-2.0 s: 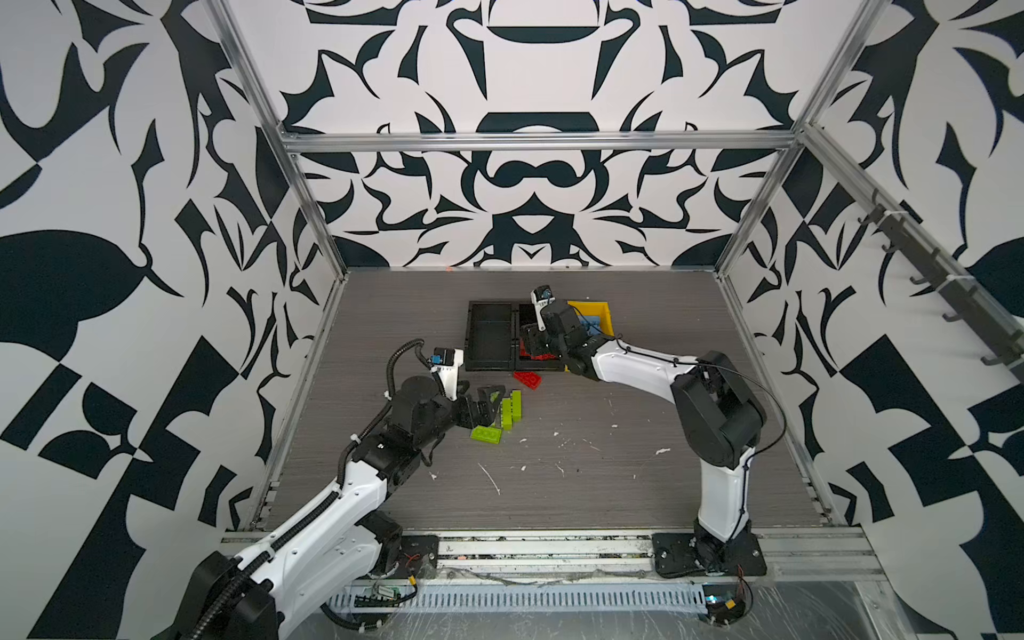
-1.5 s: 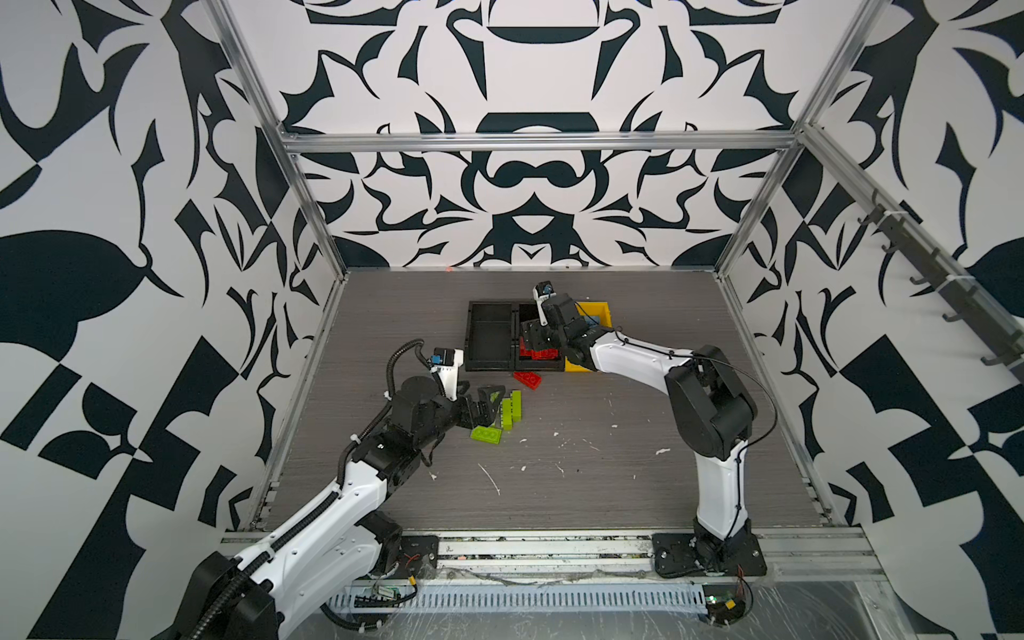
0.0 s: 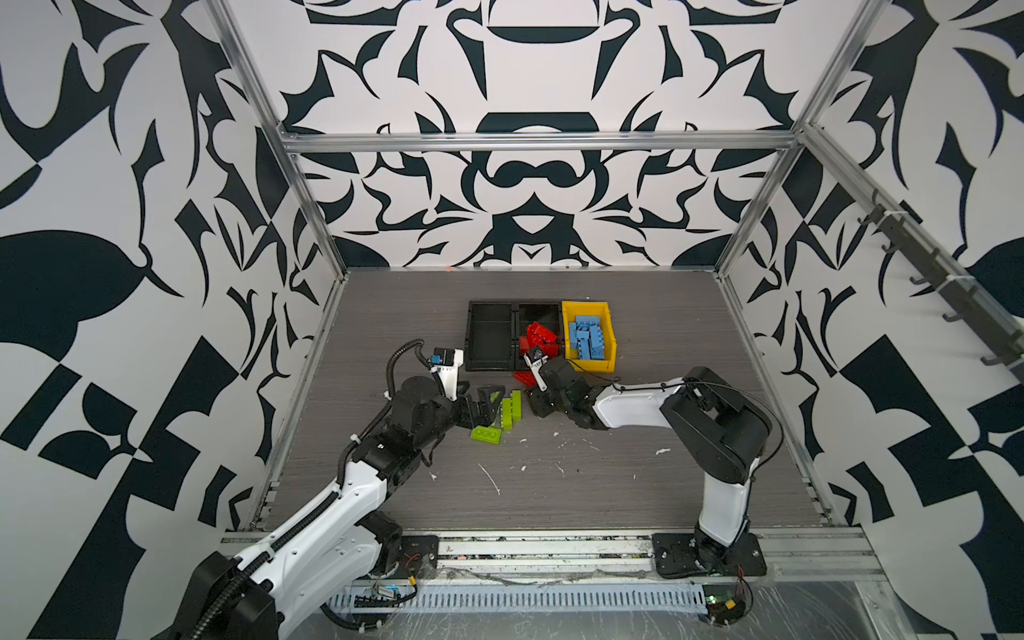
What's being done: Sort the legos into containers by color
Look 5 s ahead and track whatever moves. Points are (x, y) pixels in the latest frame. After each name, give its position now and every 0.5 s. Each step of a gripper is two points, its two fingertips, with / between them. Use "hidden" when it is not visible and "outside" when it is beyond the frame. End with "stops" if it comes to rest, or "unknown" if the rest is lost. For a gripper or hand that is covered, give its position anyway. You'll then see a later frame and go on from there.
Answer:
red lego brick: (526, 379) (525, 377) (525, 376) (528, 378) (541, 383) (546, 370) (544, 349) (540, 339) stops
right gripper: (526, 390)/(533, 376) (523, 387)/(532, 373) (522, 386)/(530, 373) (526, 388)/(534, 376) (538, 394)/(547, 382) (544, 382)/(554, 370) (543, 362)/(551, 349) (542, 348)/(543, 333) (539, 341)/(537, 322) (537, 405)/(526, 381) (565, 460)/(546, 426)

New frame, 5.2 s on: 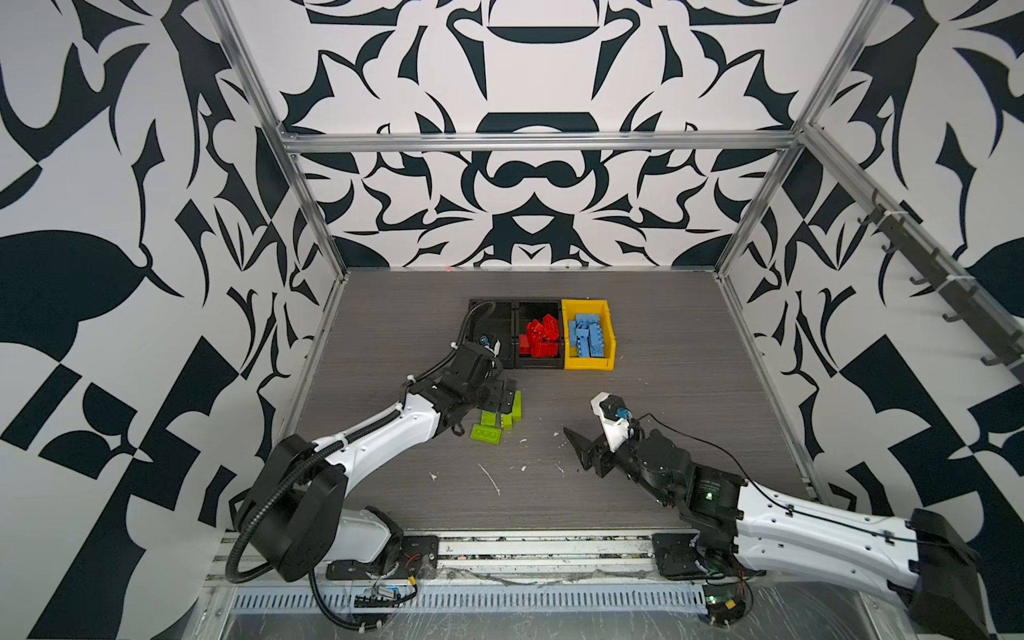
left gripper: (502, 413)/(515, 386) (498, 405)/(514, 389) (491, 405)/(507, 394) (485, 395)/(501, 392) (493, 397)/(510, 395) (488, 398)/(504, 397) (477, 395)/(490, 390) (484, 404)/(498, 395) (484, 408)/(500, 402) (483, 403)/(498, 400) (486, 397)/(499, 395)
right gripper: (584, 467)/(563, 429) (573, 472)/(552, 434) (573, 470)/(550, 434) (571, 474)/(549, 435) (570, 475)/(546, 438) stops

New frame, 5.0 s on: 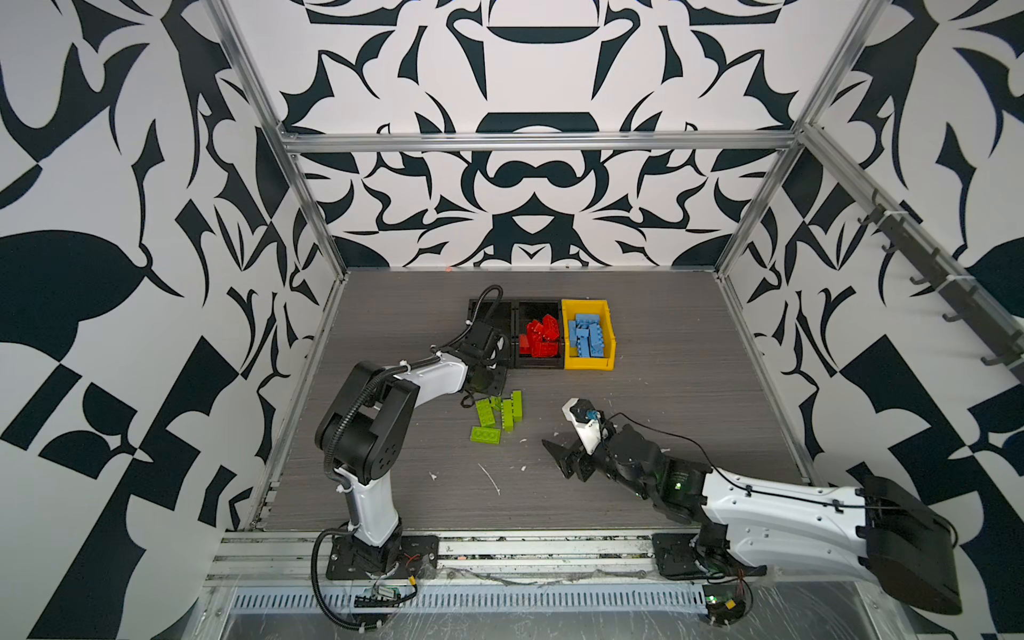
green lego brick: (493, 400) (491, 398) (490, 394) (501, 350) (502, 332) (491, 331) (496, 344) stops
left gripper: (486, 397)/(499, 395) (485, 397)/(498, 397) (483, 390)/(496, 392) (494, 347)/(507, 348) (495, 329)/(508, 330) (485, 328)/(498, 328) (482, 331)/(501, 330) (475, 365)/(491, 355) (475, 410)/(494, 403) stops

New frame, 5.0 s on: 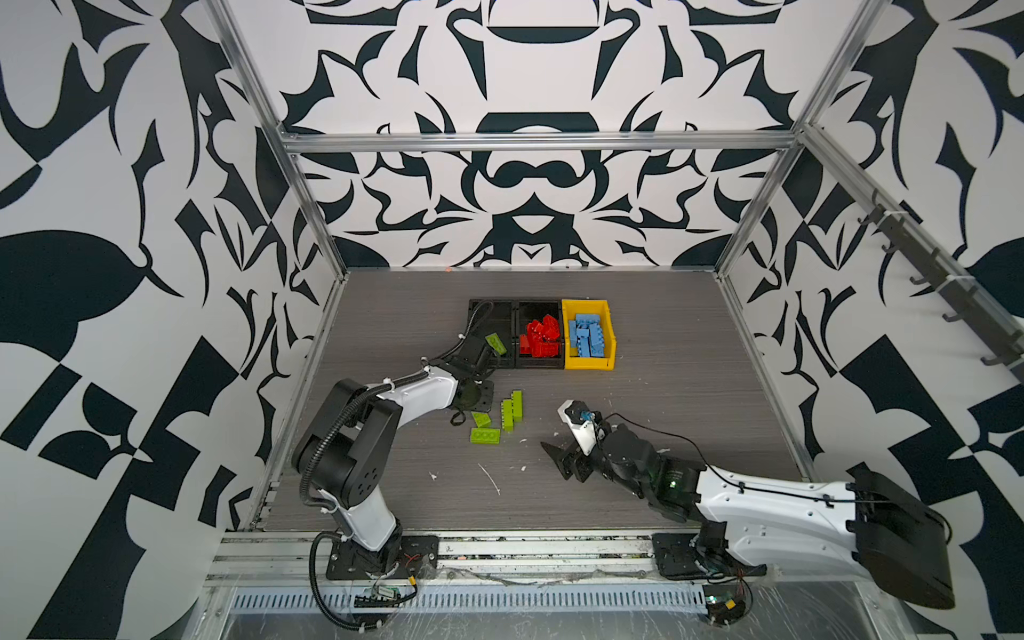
green lego brick: (480, 414) (478, 418) (478, 418) (478, 418) (477, 419) (477, 419) (475, 420) (481, 397) (494, 357) hidden hidden
left gripper: (470, 411)/(490, 410) (472, 405)/(490, 405) (469, 411)/(486, 410) (469, 422)/(486, 421) (471, 414)/(490, 413) (471, 420)/(489, 420) (468, 419)/(484, 421) (475, 394)/(489, 397) (488, 354)/(502, 357) (494, 371)/(510, 373) (499, 389)/(517, 389)

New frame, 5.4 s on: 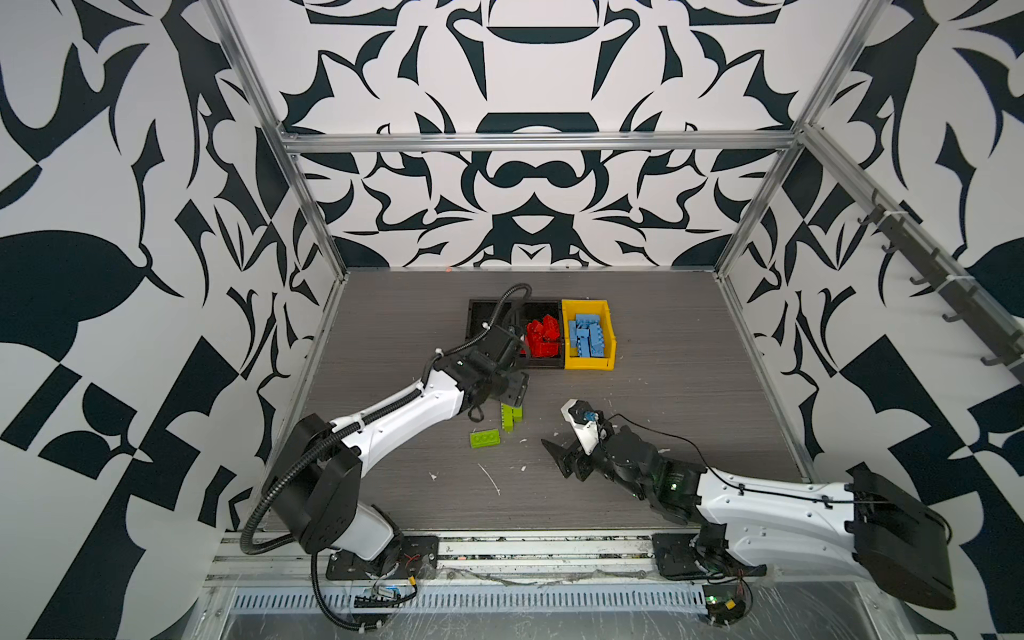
green lego brick: (506, 414) hidden hidden hidden hidden (504, 408) (488, 341) hidden (480, 336) hidden (480, 336)
left gripper: (504, 403)/(523, 402) (498, 424)/(516, 423) (497, 428)/(514, 430) (499, 422)/(515, 427) (500, 414)/(516, 420) (502, 406)/(517, 412) (493, 362)/(507, 366) (491, 337)/(505, 340) (490, 335)/(508, 339) (499, 366)/(518, 368) (508, 396)/(527, 399)

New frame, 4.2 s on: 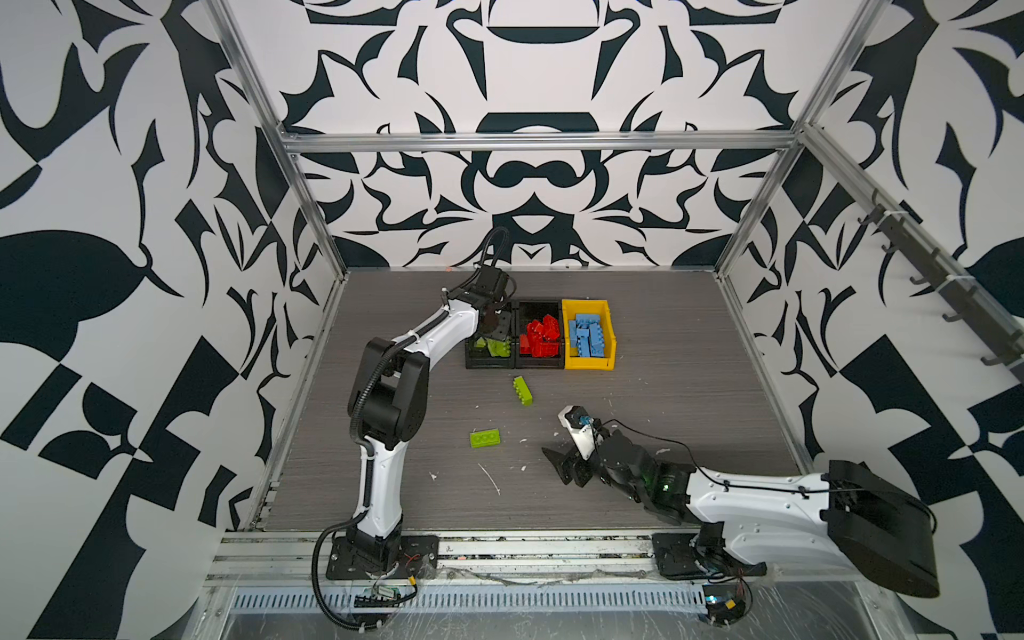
green lego brick: (523, 390) (523, 390) hidden (523, 391) (525, 392) (522, 393) (515, 389) (502, 369) (490, 346) stops
left gripper: (488, 336)/(509, 339) (504, 381)/(523, 383) (510, 401)/(530, 404) (517, 397)/(536, 401) (520, 393)/(537, 398) (517, 393)/(532, 397) (512, 390)/(527, 395) (500, 369)/(515, 373) (485, 340)/(502, 343) (486, 346)/(505, 347) (484, 386)/(502, 381)

